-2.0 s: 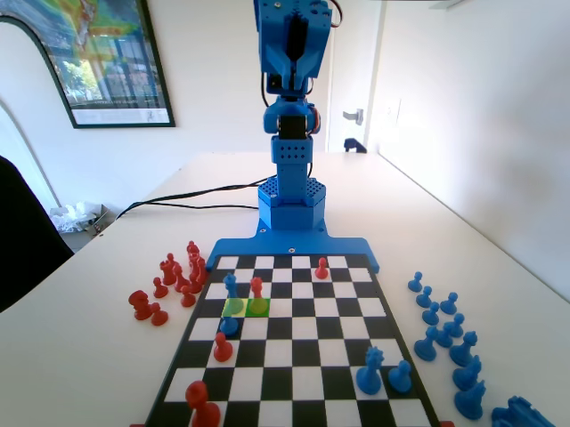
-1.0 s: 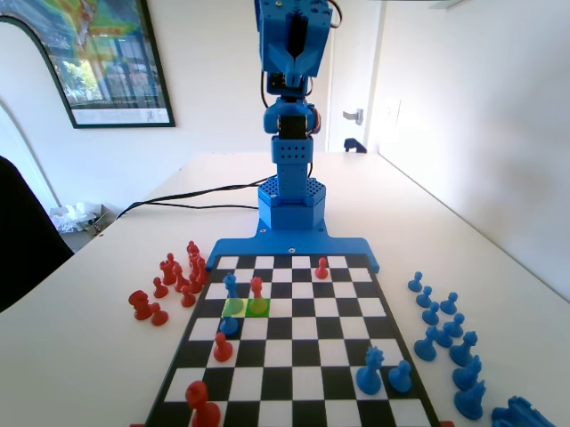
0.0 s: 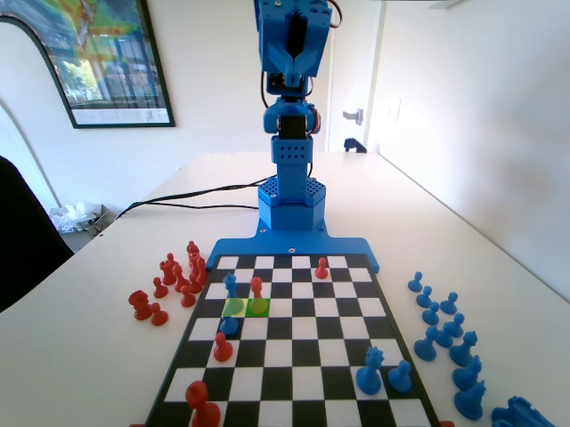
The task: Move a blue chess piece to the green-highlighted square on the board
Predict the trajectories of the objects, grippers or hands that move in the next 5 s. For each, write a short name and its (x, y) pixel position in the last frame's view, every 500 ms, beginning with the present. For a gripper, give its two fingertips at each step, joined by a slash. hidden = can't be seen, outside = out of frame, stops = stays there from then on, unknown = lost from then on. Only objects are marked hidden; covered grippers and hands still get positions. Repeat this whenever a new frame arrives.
gripper: (285, 107)/(285, 107) (285, 107)/(285, 107) (285, 107)/(285, 107) (288, 110)/(288, 110) (281, 85)/(287, 85) (229, 125)/(238, 125) (224, 201)/(232, 203) (236, 245)/(241, 250) (243, 265)/(247, 271) (247, 278)/(252, 285) (248, 292)/(253, 299)

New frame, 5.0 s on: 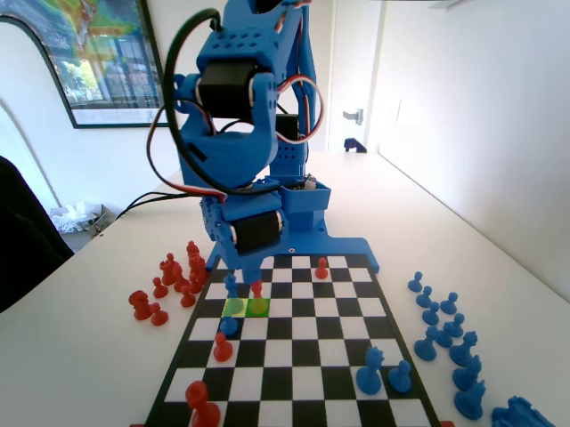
red chess queen: (257, 296) (257, 296) (257, 296) (257, 296) (257, 296) (257, 297) (266, 271) (211, 220) (167, 210) (153, 232) (140, 253)
gripper: (248, 292)/(253, 299) (257, 295)/(262, 302) (255, 298)/(260, 305) (252, 301)/(257, 308) (252, 305)/(255, 310) (256, 307)/(258, 310) (263, 270)/(266, 272) (195, 212)/(195, 214) (157, 225)/(156, 227) (141, 235)/(139, 237) (138, 264)/(136, 267)

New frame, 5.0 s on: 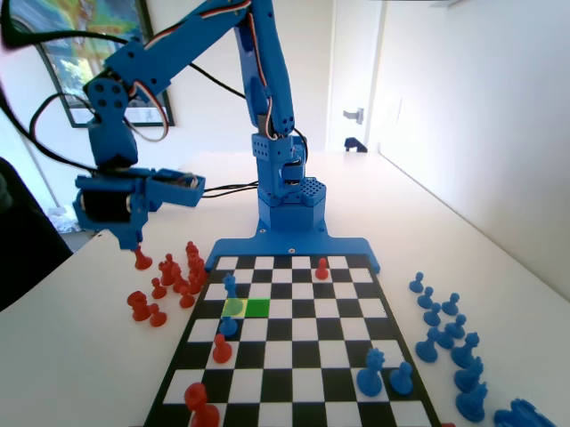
red chess queen: (140, 253) (152, 267) (152, 271) (150, 272) (149, 274) stops
red chess rook: (167, 273) (177, 269) stops
gripper: (138, 264)/(136, 267) (148, 278)/(147, 280) (146, 279)/(145, 281) (139, 282)/(138, 284) (142, 288)/(141, 291) (157, 281)/(155, 290) (164, 255)/(164, 263) (212, 236)/(220, 241) (253, 251)/(266, 253) (231, 280)/(244, 281) (231, 287)/(245, 288)

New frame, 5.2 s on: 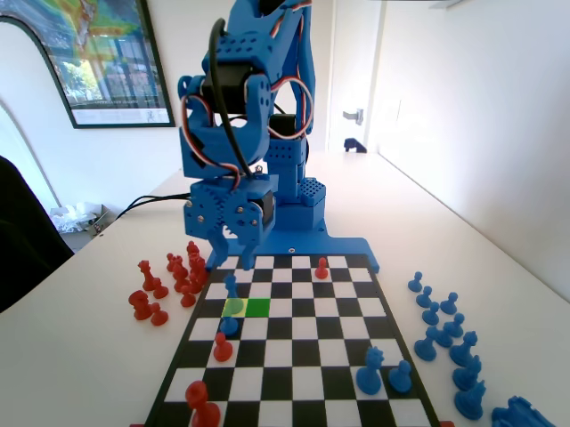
blue chess king: (232, 294) (232, 294) (232, 294) (232, 294) (232, 294) (234, 294) (241, 299) (246, 301) (248, 299) (248, 297) (253, 295)
gripper: (229, 289)/(242, 291) (227, 294)/(240, 296) (230, 304)/(242, 306) (229, 303)/(239, 304) (223, 305)/(232, 307) (223, 307)/(227, 308) (243, 303)/(246, 304) (245, 302)/(245, 302) (257, 290)/(257, 290) (248, 289)/(249, 289) (256, 284)/(256, 284)

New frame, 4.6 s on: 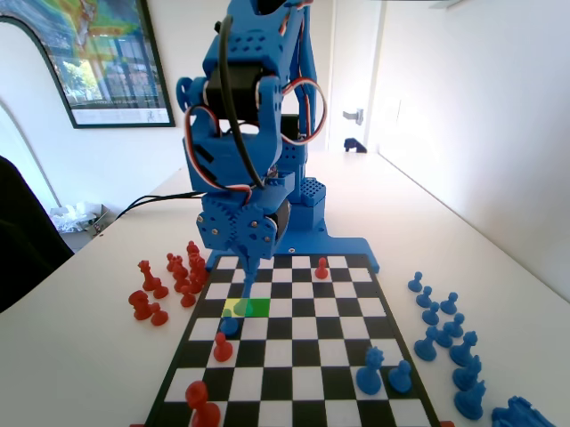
blue chess king: (246, 296) (255, 294) (260, 293) (263, 293) (262, 293) (258, 294) stops
gripper: (248, 286)/(248, 287) (259, 284)/(260, 284) (265, 281)/(265, 281) (260, 283)/(260, 284) (262, 282)/(262, 282) (261, 285)/(262, 285) (257, 287)/(262, 288) (263, 265)/(267, 266) (254, 175)/(254, 175) (276, 107)/(276, 107) (283, 119)/(283, 119)

